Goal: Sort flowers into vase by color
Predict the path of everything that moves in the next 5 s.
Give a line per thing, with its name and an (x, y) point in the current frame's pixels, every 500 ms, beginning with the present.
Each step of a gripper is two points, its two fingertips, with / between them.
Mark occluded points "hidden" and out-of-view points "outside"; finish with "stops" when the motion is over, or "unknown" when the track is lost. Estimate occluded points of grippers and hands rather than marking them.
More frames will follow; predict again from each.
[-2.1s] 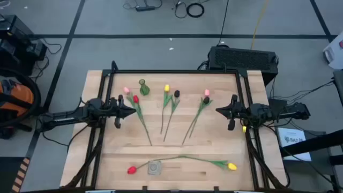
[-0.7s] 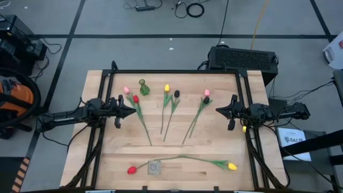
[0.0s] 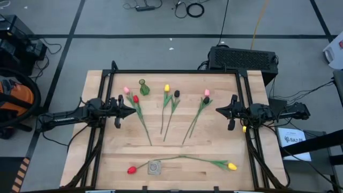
robot's left gripper: (136, 111)/(136, 112) (136, 110)/(136, 111) (135, 106)/(135, 107) (133, 89)/(133, 89) (139, 97)/(140, 97) (140, 98)/(141, 99) (140, 98)/(141, 99) (140, 98)/(141, 99) (139, 99)/(140, 99) (139, 106)/(142, 106) (136, 105)/(140, 104)

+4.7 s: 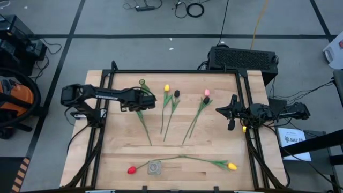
red tulip: (141, 117) (142, 117) (142, 117) (141, 118) (140, 118) (139, 111) (136, 94) (133, 77) (140, 71) (136, 64) (132, 61)
robot's left gripper: (136, 106)/(141, 106) (135, 105)/(140, 104) (139, 108)/(144, 107) (138, 110)/(142, 109) (139, 109)/(139, 109) (137, 107)/(137, 107) (133, 91)/(133, 91) (136, 72)/(136, 72) (143, 67)/(143, 67) (137, 61)/(137, 61) (130, 56)/(130, 56)

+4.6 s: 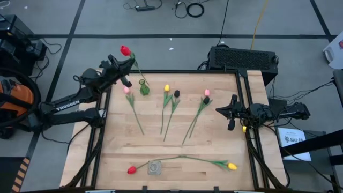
red tulip: (134, 62) (132, 60) (129, 58) (129, 58) (132, 60) (130, 57) (129, 57) (133, 60) (138, 64) (139, 68) (141, 68)
robot's left gripper: (134, 59)/(134, 59) (130, 56)/(130, 56) (132, 59)/(132, 59) (129, 56)/(129, 56) (133, 58)/(133, 58) (130, 56)/(130, 56) (129, 55)/(129, 55) (133, 57)/(133, 57) (141, 61)/(141, 61) (140, 66)/(140, 67) (139, 65)/(141, 67)

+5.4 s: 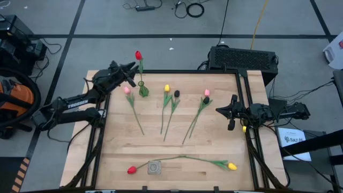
robot's left gripper: (135, 63)/(139, 66) (129, 68)/(132, 72) (128, 72)/(131, 76) (128, 73)/(131, 77) (133, 80)/(135, 84) (146, 94)/(149, 97) (152, 99)/(154, 102) (161, 98)/(163, 100) (161, 93)/(163, 96) (160, 88)/(164, 92) (166, 81)/(172, 84)

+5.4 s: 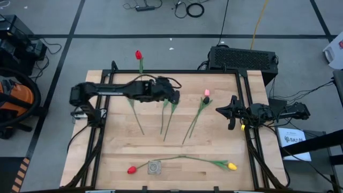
yellow tulip: (165, 105) (165, 105) (165, 105) (165, 105) (165, 102) (164, 92) (158, 87) (161, 115) (153, 144) (151, 148) (152, 149)
robot's left gripper: (167, 91)/(174, 93) (161, 105)/(167, 107) (160, 106)/(166, 108) (164, 106)/(164, 106) (164, 105)/(165, 105) (164, 90)/(164, 90) (156, 92)/(156, 92) (160, 123)/(160, 123) (154, 150)/(154, 150) (153, 153)/(153, 153) (153, 154)/(153, 154)

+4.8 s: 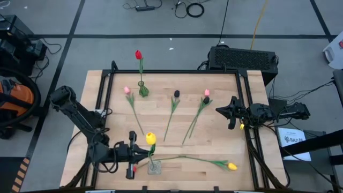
yellow tulip: (152, 148) (152, 151) (155, 154) (158, 158) (161, 161) (159, 156) stops
robot's left gripper: (153, 154)/(153, 154) (152, 155)/(152, 156) (151, 163)/(151, 164) (152, 163)/(150, 170) (151, 162)/(149, 169) (148, 146)/(148, 152) (143, 109)/(143, 112) (140, 100)/(141, 101) (142, 106)/(142, 107) (141, 104)/(141, 104) (141, 104)/(141, 104)
robot's right gripper: (216, 109)/(216, 109) (216, 109)/(216, 109) (216, 109)/(216, 109) (216, 109)/(216, 109) (216, 109)/(216, 109) (216, 109)/(216, 109) (216, 109)/(216, 109) (216, 108)/(216, 108) (217, 102)/(217, 102) (206, 93)/(206, 93) (204, 97)/(205, 96)

